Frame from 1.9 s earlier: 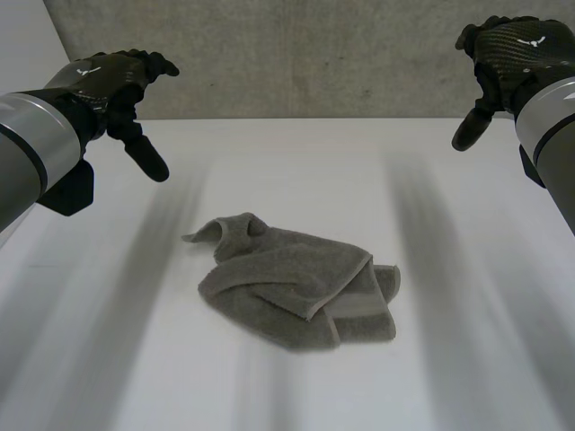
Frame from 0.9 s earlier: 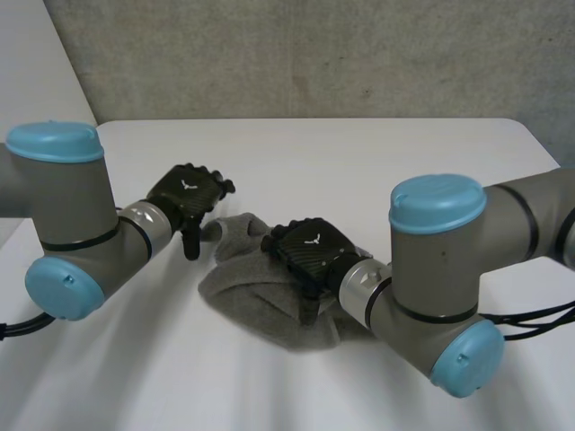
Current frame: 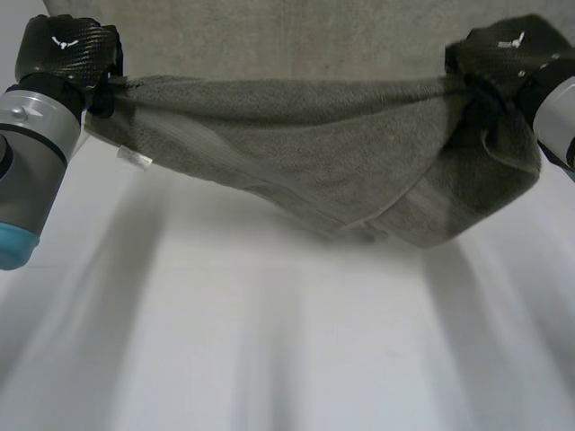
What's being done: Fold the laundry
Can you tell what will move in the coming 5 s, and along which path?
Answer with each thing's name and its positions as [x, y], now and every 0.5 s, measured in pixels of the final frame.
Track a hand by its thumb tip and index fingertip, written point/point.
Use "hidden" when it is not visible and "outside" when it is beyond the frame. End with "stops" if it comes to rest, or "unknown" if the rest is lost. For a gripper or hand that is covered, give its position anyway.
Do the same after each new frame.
gray towel: [337, 149] [355, 250] [282, 238] [280, 239] [279, 240] [279, 240] [279, 238] [282, 235] [276, 229] [244, 213] [242, 158]
left robot hand: [106, 110]/[117, 84] [164, 166]/[179, 153] [126, 155]/[131, 141] [200, 241]/[219, 189] [274, 303]/[297, 231] [281, 290]/[293, 234] [249, 251]/[256, 218] [223, 228]/[231, 200] [203, 161]/[222, 125] [137, 130]/[149, 94] outside
right robot hand: [469, 106]/[452, 76] [447, 207]/[416, 187] [320, 184]/[291, 148] [386, 251]/[351, 195] [424, 309]/[386, 239] [421, 323]/[383, 252] [420, 318]/[381, 247] [409, 283]/[375, 210] [354, 226]/[334, 148] [305, 260]/[285, 192] outside

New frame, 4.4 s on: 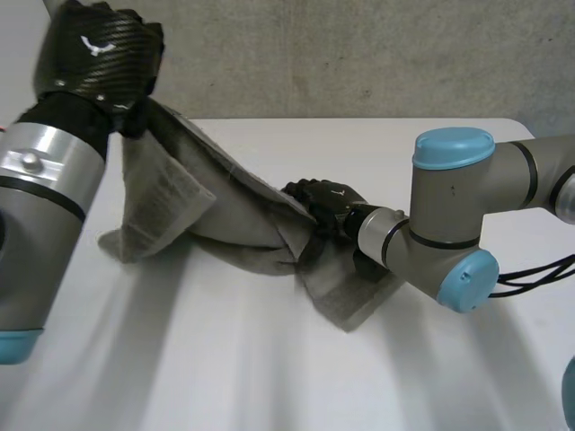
gray towel: [244, 224] [242, 169] [240, 114] [238, 58] [290, 135] [323, 169] [348, 177] [364, 193] [356, 212] [323, 268] [293, 142]
left robot hand: [137, 130]/[149, 94] outside outside outside [136, 143]/[160, 103] [217, 245]/[243, 169] [252, 246]/[275, 175] [275, 249]/[289, 201] [208, 207]/[219, 175] [182, 228]/[195, 201] outside
right robot hand: [305, 260]/[285, 192] outside outside outside [402, 145]/[379, 119] [404, 188]/[377, 158] [423, 152]/[393, 115] [448, 154]/[414, 111] [478, 161]/[448, 125] [467, 230]/[441, 206] outside

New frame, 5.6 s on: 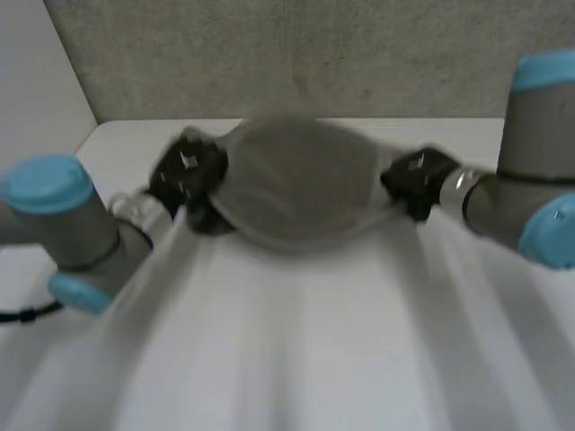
gray towel: [295, 182] [301, 202] [304, 218] [301, 235] [300, 243] [298, 239] [294, 235] [297, 234] [301, 233] [307, 236] [317, 240]
left robot hand: [205, 205]/[220, 178] [198, 244]/[217, 215] [191, 265]/[203, 233] [181, 262]/[192, 230] [174, 229]/[190, 195] [175, 178]/[195, 142] [177, 174]/[196, 138] [177, 198]/[196, 162] [178, 221]/[196, 187] [185, 258]/[201, 227] [173, 279]/[188, 250]
right robot hand: [410, 212]/[390, 193] [475, 236]/[462, 207] [486, 249]/[475, 232] [464, 281]/[440, 225] [391, 295]/[368, 210] [290, 296]/[284, 206] [278, 309]/[279, 229] [328, 273]/[327, 214] [378, 236]/[375, 200] [426, 216]/[418, 197] [459, 219]/[450, 199]

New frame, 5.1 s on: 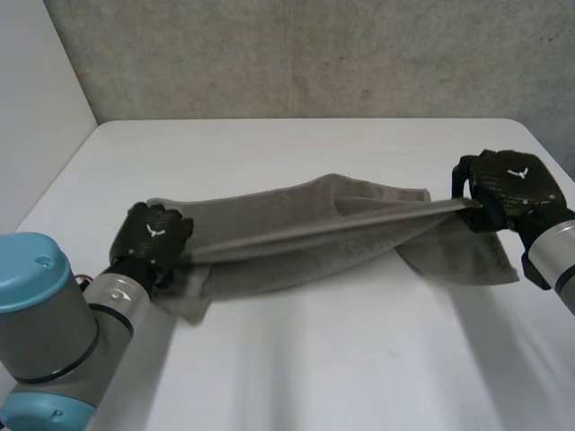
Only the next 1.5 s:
gray towel: [319, 240] [337, 226] [294, 158] [243, 9]
left robot hand: [168, 280]/[183, 251] [133, 218]/[149, 189] [125, 158]/[138, 139] [83, 16]/[94, 4]
right robot hand: [465, 217]/[457, 198] [503, 202]/[481, 181] [475, 155]/[453, 138] [485, 18]/[467, 2]

